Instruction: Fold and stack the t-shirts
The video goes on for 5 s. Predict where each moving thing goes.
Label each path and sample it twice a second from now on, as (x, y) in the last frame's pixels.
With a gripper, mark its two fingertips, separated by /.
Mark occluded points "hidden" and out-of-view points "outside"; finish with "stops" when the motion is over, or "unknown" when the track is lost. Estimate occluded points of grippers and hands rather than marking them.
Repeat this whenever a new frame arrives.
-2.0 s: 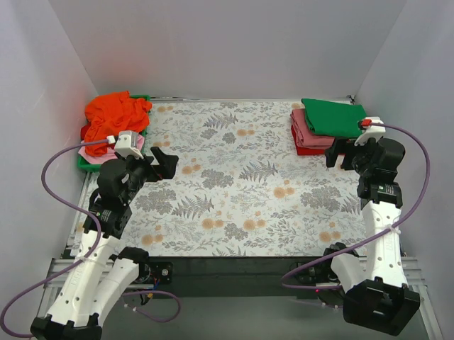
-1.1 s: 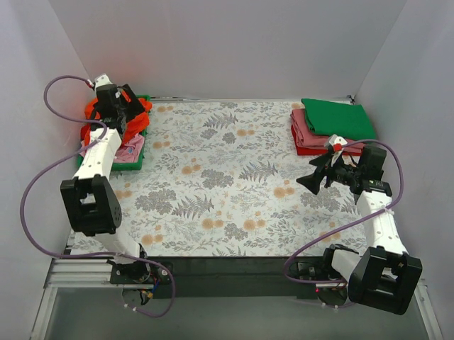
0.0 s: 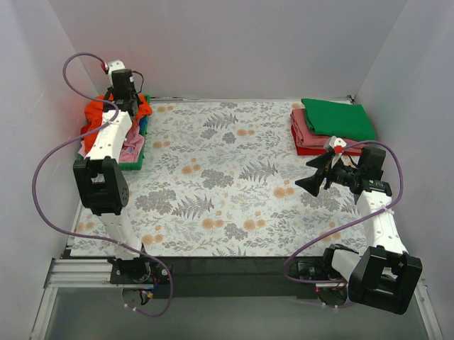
orange t-shirt: (114, 118) (138, 96) (239, 131) (261, 175) (238, 201) stops
robot's left gripper: (128, 102)/(129, 101) (141, 53)/(143, 52) (228, 71)/(229, 71) (216, 123)/(217, 123) (162, 174)/(175, 162) (203, 172)/(218, 176) (213, 175)/(225, 183) (212, 175)/(221, 182) (214, 177)/(216, 178) (212, 169)/(221, 176) (211, 176)/(218, 185)
robot's right gripper: (295, 180)/(306, 163) (296, 180)/(307, 162) (297, 180)/(310, 161) (304, 178)/(318, 160) (285, 197)/(291, 177) (282, 199)/(287, 180) stops

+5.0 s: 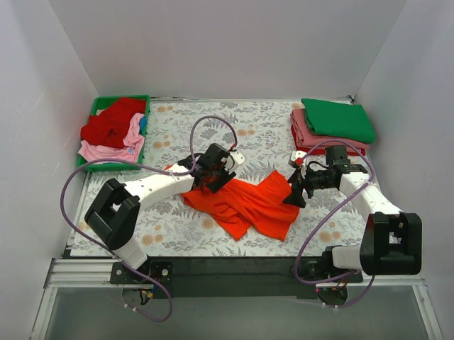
orange t-shirt: (238, 202) (238, 202) (238, 202) (238, 202) (238, 202) (238, 201) (238, 201) (234, 195) (230, 188) (226, 181) (227, 211)
robot's left gripper: (211, 176)/(218, 185) (209, 177)/(215, 185) (212, 177)/(218, 184) (215, 177)/(218, 181) (216, 176)/(217, 178) (216, 162)/(217, 163) (211, 161)/(213, 162) (205, 152)/(206, 153) (157, 104)/(159, 105) (98, 117)/(100, 119) (175, 147)/(177, 147)
robot's right gripper: (283, 201)/(288, 182) (283, 201)/(287, 182) (283, 201)/(288, 183) (283, 202)/(288, 183) (283, 202)/(288, 183) (284, 183)/(292, 168) (275, 177)/(283, 169) (274, 167)/(274, 167) (300, 97)/(300, 97) (332, 100)/(332, 100) (286, 155)/(287, 154)

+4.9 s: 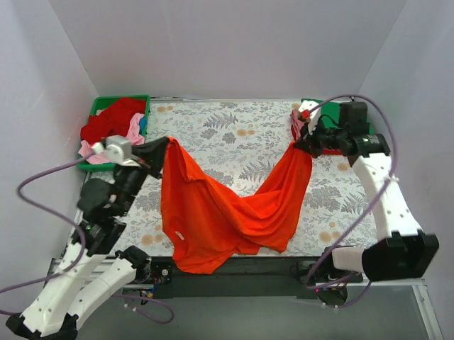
orange t-shirt: (227, 211) (231, 214) (231, 214) (231, 214) (231, 214) (228, 212) (220, 207) (213, 191) (205, 163) (236, 180) (238, 202)
robot's left gripper: (166, 136)/(168, 136) (179, 152)/(181, 152) (178, 153)/(180, 154) (178, 154)/(179, 155) (178, 155)/(180, 155) (176, 156)/(178, 156) (170, 146)/(172, 146) (148, 123)/(150, 123) (106, 116)/(109, 118) (79, 110)/(81, 114) (160, 107)/(162, 108)
robot's right gripper: (293, 144)/(293, 144) (282, 175)/(290, 155) (281, 240)/(277, 223) (278, 247)/(275, 233) (276, 247)/(275, 243) (272, 224)/(272, 224) (286, 180)/(286, 180) (300, 134)/(300, 134) (334, 92)/(334, 92) (386, 72)/(386, 72) (312, 100)/(312, 100)

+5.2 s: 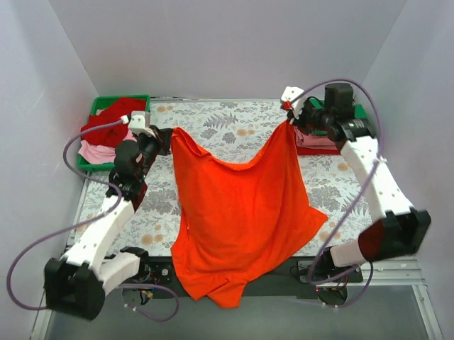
orange t-shirt: (238, 211) (235, 198) (226, 166) (225, 147) (230, 182) (229, 191) (225, 180) (220, 165) (214, 150) (226, 187) (216, 192)
robot's left gripper: (170, 128)/(172, 129) (170, 126)/(171, 125) (160, 106)/(161, 106) (103, 96)/(106, 98) (124, 84)/(126, 85) (164, 127)/(165, 127) (167, 114)/(168, 113) (154, 99)/(155, 99) (98, 105)/(100, 107) (140, 91)/(142, 92) (164, 128)/(165, 127)
robot's right gripper: (288, 119)/(288, 119) (278, 123)/(278, 123) (285, 100)/(285, 100) (383, 61)/(383, 61) (329, 64)/(329, 64) (276, 120)/(276, 120) (276, 112)/(276, 112) (285, 93)/(285, 93) (359, 62)/(359, 62) (293, 75)/(293, 75) (264, 129)/(264, 129)

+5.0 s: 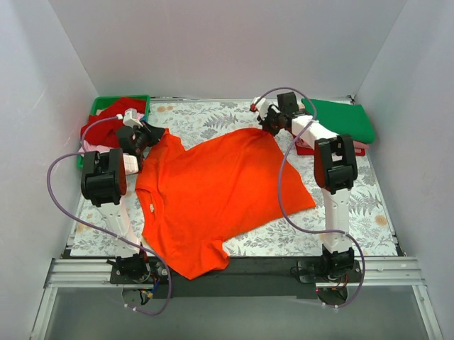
robot's left gripper: (164, 129)/(165, 128) (165, 119)/(166, 119) (165, 122)/(166, 122) (166, 129)/(167, 129) (165, 128)/(166, 128) (164, 142)/(165, 142) (160, 149)/(162, 149) (157, 154)/(158, 154) (158, 158)/(159, 158) (157, 164)/(158, 164) (156, 167)/(158, 167)
robot's right gripper: (264, 129)/(264, 129) (271, 112)/(271, 112) (272, 119)/(272, 119) (274, 123)/(274, 123) (274, 125)/(274, 125) (280, 132)/(280, 132) (284, 137)/(284, 137) (287, 131)/(287, 131) (285, 127)/(285, 127) (285, 135)/(285, 135) (287, 141)/(287, 141)

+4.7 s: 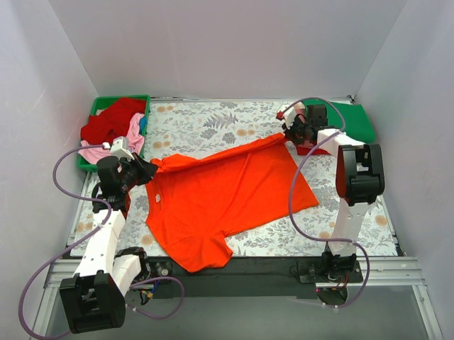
robot's left gripper: (156, 166)/(157, 165) (157, 169)/(158, 168) (164, 175)/(166, 175) (160, 175)/(173, 170) (173, 177)/(186, 176) (177, 184)/(183, 184) (184, 189)/(187, 189) (191, 196)/(199, 196) (146, 185)/(164, 173) (139, 196)/(153, 182) (143, 194)/(157, 182)
robot's right gripper: (286, 136)/(286, 136) (285, 150)/(289, 143) (285, 140)/(293, 127) (279, 156)/(286, 143) (275, 167)/(282, 155) (275, 168)/(281, 156) (276, 167)/(282, 156) (276, 167)/(282, 156) (276, 168)/(282, 156) (275, 169)/(282, 158) (275, 172)/(281, 161)

